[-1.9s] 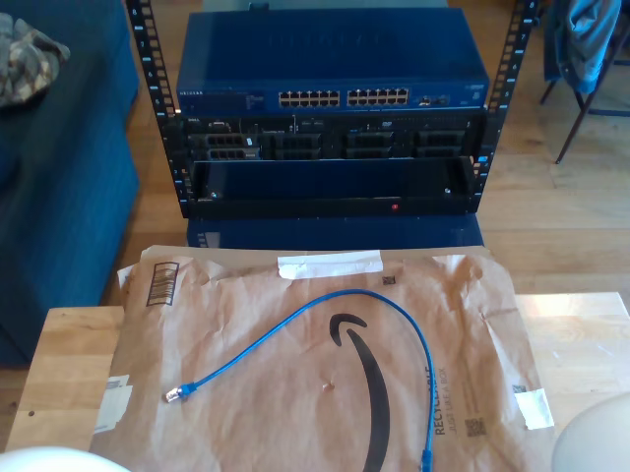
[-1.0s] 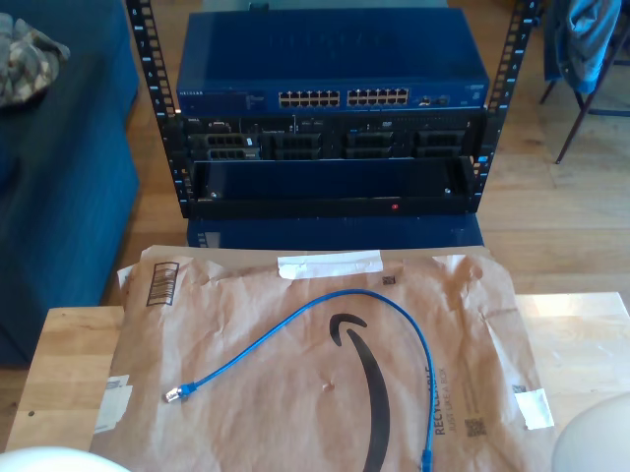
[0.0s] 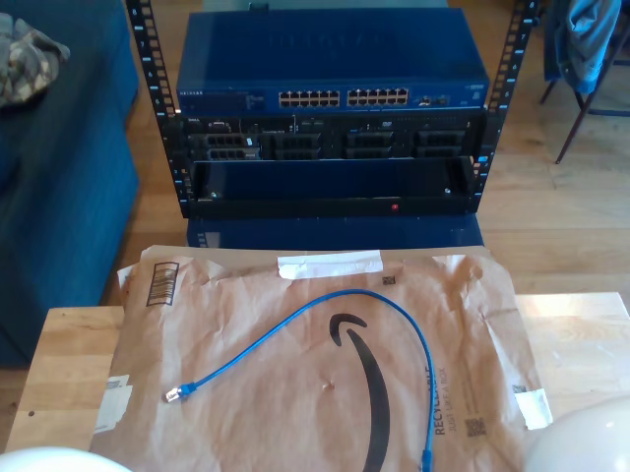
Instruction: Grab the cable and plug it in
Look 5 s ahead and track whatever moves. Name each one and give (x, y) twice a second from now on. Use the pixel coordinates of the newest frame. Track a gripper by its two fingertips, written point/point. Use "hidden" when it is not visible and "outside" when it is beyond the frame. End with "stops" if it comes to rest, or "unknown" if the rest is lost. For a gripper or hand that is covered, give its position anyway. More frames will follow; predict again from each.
blue ethernet cable: (321, 354) (321, 354) (321, 354) (321, 354) (321, 354) (321, 354) (321, 354) (321, 354) (321, 354) (361, 345) (485, 343)
robot's left gripper: outside outside outside outside outside outside outside/(14, 417) outside/(14, 417) outside/(15, 417) (1, 470)/(29, 401) (155, 334)/(173, 275)
robot's right gripper: outside outside outside (561, 325)/(598, 385) (337, 310)/(371, 363) (239, 321)/(271, 375) (213, 351)/(242, 406) (204, 353)/(226, 403) (203, 371)/(215, 397) (206, 368)/(209, 376) (395, 282)/(395, 291)

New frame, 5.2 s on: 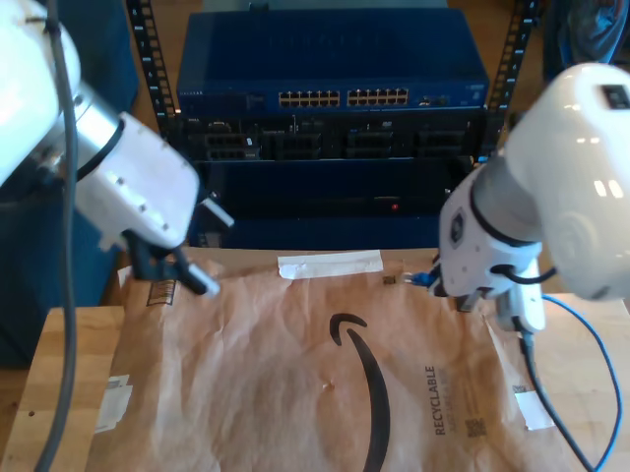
blue ethernet cable: (549, 346) (544, 335) (523, 318) (481, 312) (462, 310) (449, 308) (438, 306) (436, 305) (433, 305) (430, 306) (427, 306)
robot's left gripper: (209, 286)/(222, 227) (307, 213)/(320, 149) (341, 177)/(355, 108) (363, 169)/(373, 102) (364, 182)/(376, 118) (354, 180)/(365, 126) (348, 173)/(354, 126) (349, 171)/(354, 127) (351, 167)/(355, 133) (352, 165)/(355, 138) (353, 162)/(355, 143)
robot's right gripper: (444, 279)/(444, 288) (464, 257)/(462, 266) (457, 207)/(456, 215) (418, 175)/(417, 182) (399, 162)/(399, 169) (400, 173)/(400, 181) (399, 171)/(399, 178) (396, 168)/(396, 176) (393, 169)/(393, 176) (388, 173)/(388, 180) (383, 175)/(383, 183)

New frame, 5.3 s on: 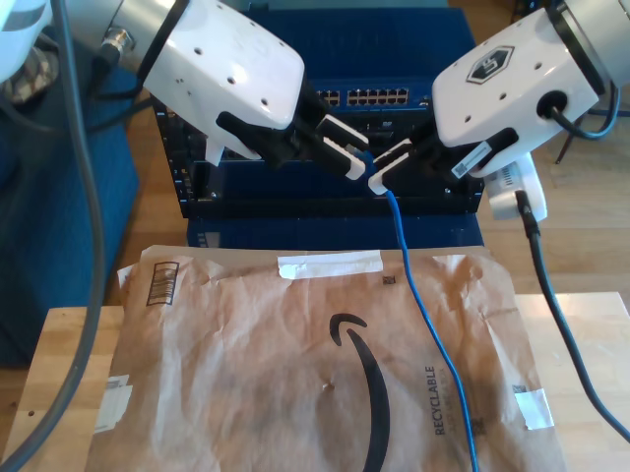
blue ethernet cable: (425, 307) (421, 295) (417, 283) (432, 242) (422, 228) (440, 215) (445, 216) (441, 216) (441, 215) (433, 220) (441, 218)
robot's left gripper: (353, 161)/(355, 145) (352, 160)/(352, 153) (315, 128)/(316, 124) (291, 69)/(295, 71) (278, 56)/(283, 60) (294, 17)/(300, 21) (299, 18)/(305, 22) (293, 1)/(300, 5) stops
robot's right gripper: (381, 174)/(381, 181) (385, 159)/(387, 190) (408, 62)/(419, 151) outside/(404, 96) outside/(412, 92) outside/(363, 97) outside/(329, 67) outside/(326, 48) outside/(331, 29) outside/(325, 19) outside/(323, 19)

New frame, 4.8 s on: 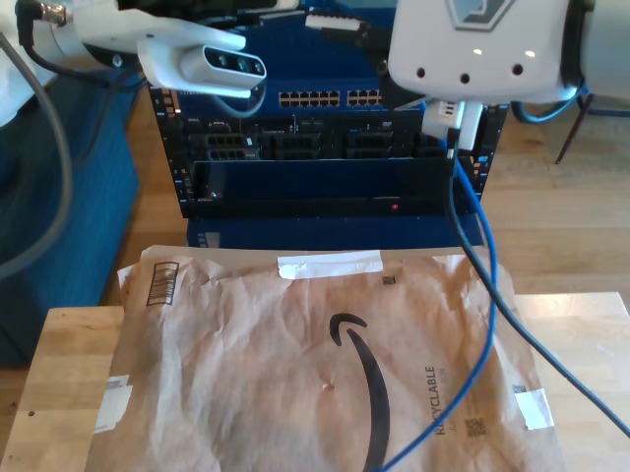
blue ethernet cable: (428, 222) (453, 220) (470, 233) (514, 257) (559, 283) (566, 294) (584, 313) (593, 319) (596, 320) (588, 318) (575, 316)
robot's left gripper: (293, 1)/(300, 4) outside (242, 6)/(276, 32) (148, 175)/(154, 169) outside outside outside outside outside stops
robot's right gripper: outside/(323, 20) (325, 3)/(323, 18) (340, 31)/(338, 44) (453, 84)/(450, 94) (476, 124)/(473, 133) (474, 154)/(471, 163) (485, 192)/(482, 201) (495, 204)/(492, 212) (508, 206)/(505, 214) (506, 180)/(504, 187) (484, 194)/(482, 202)

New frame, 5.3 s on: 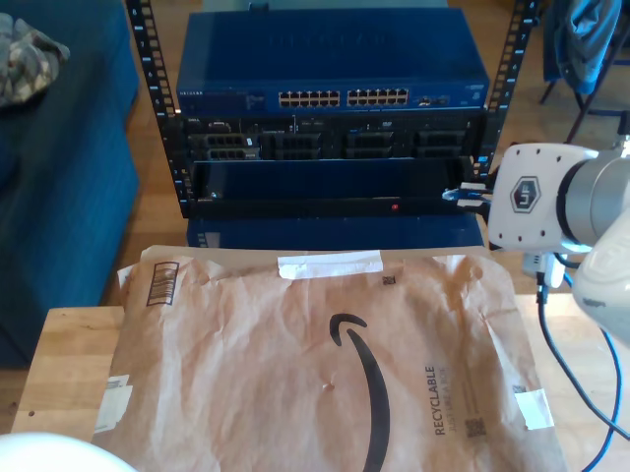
blue ethernet cable: (569, 315) (554, 310) (544, 314) (530, 315) (514, 315) (498, 315) (484, 303) (473, 285) (464, 273) (459, 268) (457, 265)
robot's right gripper: (473, 197)/(471, 204) (460, 185)/(460, 193) (437, 191)/(438, 199) (451, 158)/(452, 165) (442, 158)/(442, 165) (425, 159)/(424, 165) (415, 138)/(415, 144) (420, 119)/(419, 124) (415, 112)/(414, 117) (411, 111)/(411, 116) (410, 112)/(409, 117)

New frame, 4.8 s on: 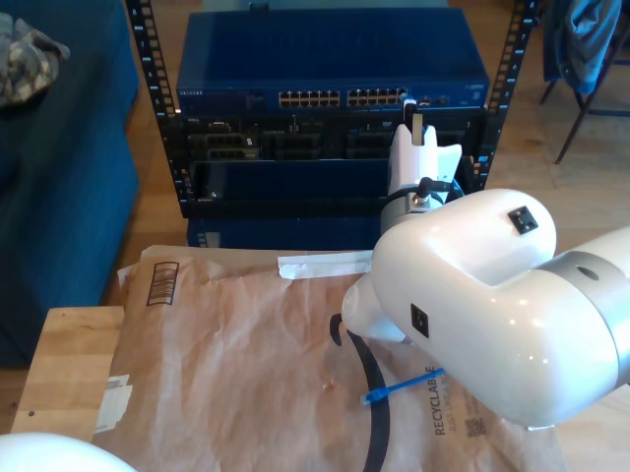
robot's right gripper: (410, 112)/(410, 117) (413, 111)/(412, 116) (411, 110)/(410, 115) (410, 110)/(409, 115) (410, 109)/(409, 114) (408, 108)/(407, 113) (404, 104)/(403, 109) (411, 109)/(409, 119) (420, 136)/(415, 178) (571, 154)/(575, 215) outside

